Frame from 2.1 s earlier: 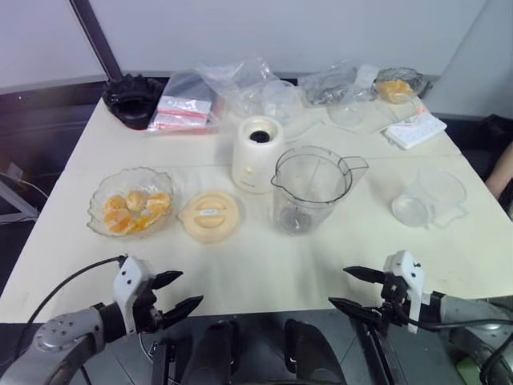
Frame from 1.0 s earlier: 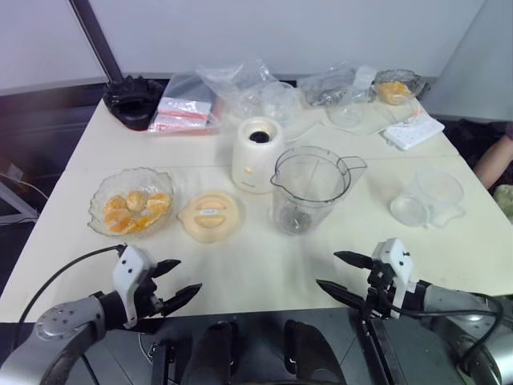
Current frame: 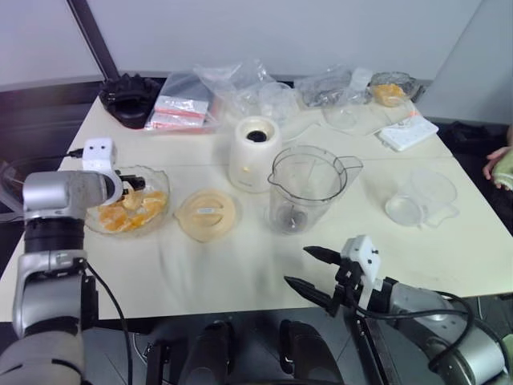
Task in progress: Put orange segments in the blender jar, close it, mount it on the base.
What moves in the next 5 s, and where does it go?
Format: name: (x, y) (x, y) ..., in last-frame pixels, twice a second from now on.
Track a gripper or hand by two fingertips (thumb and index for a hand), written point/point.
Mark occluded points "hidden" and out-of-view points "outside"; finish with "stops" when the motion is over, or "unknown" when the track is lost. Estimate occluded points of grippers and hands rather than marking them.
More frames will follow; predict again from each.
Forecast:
peeled orange segment: (133, 200) (133, 200) (133, 200) (143, 167) (159, 113) (265, 119) (310, 183) (305, 205) (301, 205) stops
translucent plastic measuring cup: (422, 198) (422, 198) (422, 198) (426, 200) (430, 201) (432, 202) (432, 202) (429, 200) (424, 196) (424, 196) (417, 192)
light green cloth: (504, 170) hidden hidden hidden hidden (507, 103) hidden hidden hidden hidden (492, 81)
left gripper: (138, 179)/(144, 185) (139, 183)/(144, 191) (142, 189)/(148, 198) (149, 164)/(156, 173) (166, 115)/(175, 126) (267, 121)/(275, 136) (322, 144)/(328, 168) (297, 151)/(305, 182) (246, 168)/(259, 201) (252, 181)/(268, 214) (252, 185)/(268, 217)
right gripper: (303, 248)/(284, 277) (308, 247)/(289, 277) (312, 246)/(293, 277) (330, 242)/(309, 270) (356, 237)/(332, 260) (369, 232)/(342, 251) (376, 231)/(345, 248) (414, 235)/(378, 242) (473, 244)/(430, 234) (484, 225)/(443, 221) (476, 217)/(438, 214)
human hand: (487, 157)/(487, 178) outside outside outside (498, 152)/(501, 168) (497, 96)/(498, 114) outside outside (509, 128)/(503, 147) (500, 115)/(497, 131) (494, 67)/(471, 79)

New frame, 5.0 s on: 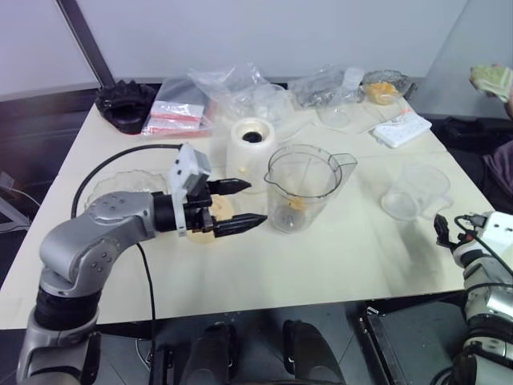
light green cloth: (492, 81) (504, 63) hidden hidden (500, 91) hidden hidden hidden (497, 81) (507, 68) hidden
left gripper: (252, 185)/(268, 217) (253, 187)/(270, 219) (256, 188)/(272, 221) (253, 189)/(269, 221) (251, 189)/(267, 223) (250, 189)/(266, 223) (250, 190)/(267, 223) (252, 191)/(269, 225) (255, 192)/(271, 225) (257, 193)/(273, 227) (257, 195)/(274, 229)
right gripper: (476, 217)/(438, 214) (471, 211)/(433, 209) (464, 203)/(429, 202) (457, 196)/(433, 199) (453, 188)/(438, 190) (452, 183)/(442, 186) (450, 184)/(443, 188) (448, 197)/(440, 201) (451, 198)/(442, 201) (454, 198)/(441, 204) (454, 196)/(438, 204)
human hand: (494, 67)/(471, 79) outside outside (506, 101)/(492, 115) (505, 79)/(487, 99) outside outside (503, 122)/(503, 140) outside outside outside

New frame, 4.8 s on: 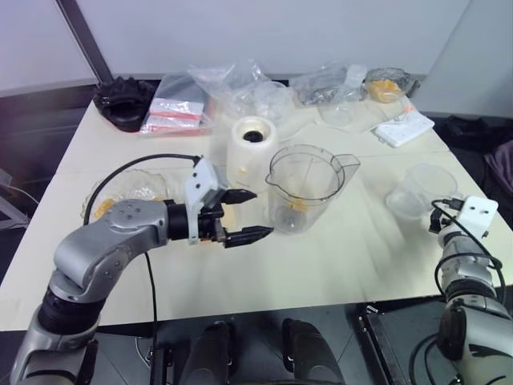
translucent plastic measuring cup: (423, 192) (420, 188) (428, 190) (425, 153) (422, 116) (392, 91) (348, 95) (333, 111) (321, 126) (321, 128) (347, 100)
light green cloth: hidden (504, 127) (494, 63) hidden hidden hidden (478, 63) hidden hidden (507, 113) (508, 117)
left gripper: (257, 195)/(274, 229) (257, 195)/(274, 229) (252, 204)/(267, 238) (243, 195)/(258, 229) (234, 186)/(248, 219) (228, 177)/(242, 209) (225, 172)/(240, 204) (228, 176)/(243, 207) (230, 177)/(244, 208) stops
right gripper: (455, 201)/(437, 208) (453, 190)/(440, 197) (455, 188)/(448, 193) (458, 152)/(450, 156) (460, 116)/(452, 119) (432, 79)/(424, 86) (386, 67)/(379, 79) (362, 74)/(355, 84) (350, 82)/(348, 93) (346, 83)/(348, 95) (385, 75)/(378, 86)
human hand: outside (506, 111)/(500, 127) (494, 82)/(505, 47) outside outside outside (479, 75)/(495, 52) outside (499, 90)/(493, 105) (503, 95)/(495, 108) (499, 113)/(503, 129)

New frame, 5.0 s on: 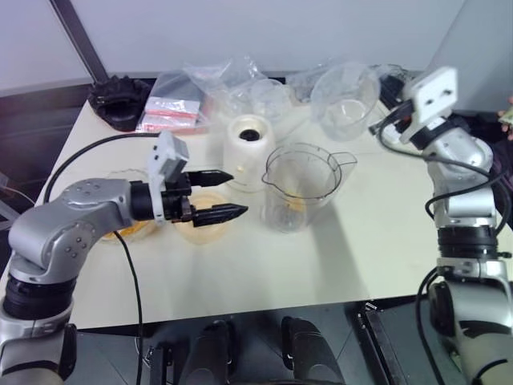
peeled orange segment: (296, 204) (296, 204) (296, 204) (296, 204) (296, 204) (296, 204) (298, 204) (300, 204) (302, 204) (305, 205) (306, 205)
translucent plastic measuring cup: (347, 100) (387, 139) (427, 177) (428, 192) (419, 199) (421, 200) (424, 201) (425, 202) (427, 203) (432, 206) (434, 206)
pale orange blender lid: (204, 218) (204, 218) (204, 218) (204, 218) (204, 218) (204, 218) (206, 217) (208, 217) (210, 217) (217, 197) (245, 100)
clear blender jar: (301, 187) (301, 187) (301, 187) (301, 187) (301, 187) (301, 187) (305, 188) (307, 188) (309, 188) (313, 188) (314, 188)
light green cloth: (508, 117) (508, 116) (508, 115) (507, 118) (506, 120) (505, 126) (506, 130) (506, 132) (506, 133) (504, 93) hidden
left gripper: (234, 177)/(248, 209) (242, 181)/(256, 213) (249, 185)/(263, 217) (250, 187)/(265, 219) (250, 188)/(265, 220) (229, 185)/(242, 215) (208, 187)/(218, 214) (212, 195)/(218, 215) (216, 203)/(219, 216) (223, 188)/(225, 198) (251, 83)/(254, 102)
right gripper: (385, 75)/(378, 86) (419, 127)/(411, 135) (454, 179)/(445, 185) (450, 201)/(441, 207) (446, 213)/(425, 220) (458, 228)/(423, 223) (455, 239)/(412, 231) (426, 227)/(387, 226) (396, 214)/(362, 222) (379, 207)/(347, 217) (381, 207)/(349, 215)
human hand: (499, 113)/(503, 129) (499, 106)/(497, 121) (499, 99)/(491, 112) (495, 111)/(491, 126) (491, 124)/(496, 140) (488, 131)/(493, 146) (487, 134)/(488, 150) outside outside outside outside

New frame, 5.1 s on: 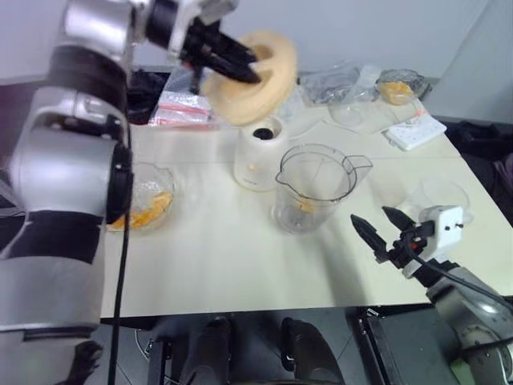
peeled orange segment: (306, 205) (304, 205) (304, 205) (304, 205) (304, 205) (304, 205) (305, 208) (311, 210) (318, 215) stops
pale orange blender lid: (251, 78) (326, 132) (322, 151) (317, 166) (311, 178) (311, 178) (314, 180) (319, 180) (327, 181) (326, 180) (323, 175)
clear blender jar: (314, 188) (312, 188) (311, 189) (310, 190) (309, 190) (309, 190) (311, 192) (316, 194) (322, 198) (322, 198) (321, 194)
left gripper: (257, 59)/(261, 80) (336, 117)/(334, 137) (333, 139)/(331, 156) (328, 154)/(325, 170) (323, 166)/(320, 180) (322, 168)/(319, 182) (325, 170)/(321, 185) (329, 168)/(328, 182) (334, 169)/(337, 183) (333, 163)/(339, 185) (329, 156)/(341, 181)
right gripper: (382, 207)/(350, 214) (394, 197)/(360, 204) (386, 202)/(351, 209) (374, 204)/(341, 210) (362, 201)/(331, 208) (368, 178)/(337, 195) (357, 183)/(345, 193) (360, 188)/(349, 195) (363, 194)/(353, 200) (364, 193)/(353, 198) (364, 188)/(354, 193)

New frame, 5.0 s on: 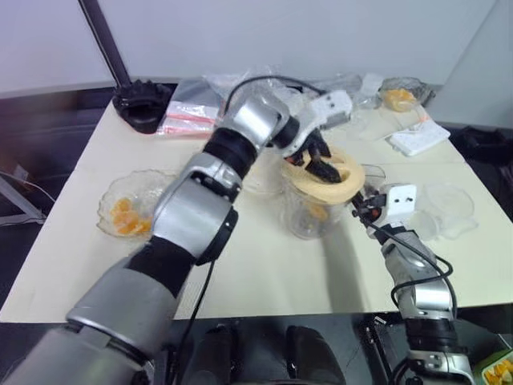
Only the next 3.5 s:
peeled orange segment: (317, 211) (317, 208) (317, 198) (296, 152) (274, 105) (267, 103) (266, 114) (265, 118)
translucent plastic measuring cup: (439, 211) (441, 209) (442, 209) (438, 205) (434, 201) stops
pale orange blender lid: (323, 175) (323, 175) (323, 159) (300, 96) (276, 33) (266, 30) (261, 44) (259, 49)
clear blender jar: (321, 194) (320, 193) (319, 181) (296, 131) (272, 81) (263, 78) (260, 89) (259, 93)
left gripper: (329, 156)/(341, 181) (320, 65)/(338, 94) (233, 138)/(251, 163) (202, 137)/(226, 157) (171, 135)/(201, 151) (172, 139)/(202, 155) (180, 146)/(208, 162) (184, 149)/(211, 166)
right gripper: (364, 188)/(354, 193) (366, 183)/(355, 191) (365, 171)/(354, 177) (341, 119)/(331, 125) (317, 67)/(308, 72) (308, 62)/(300, 68) (305, 68)/(297, 75) (304, 71)/(296, 78)

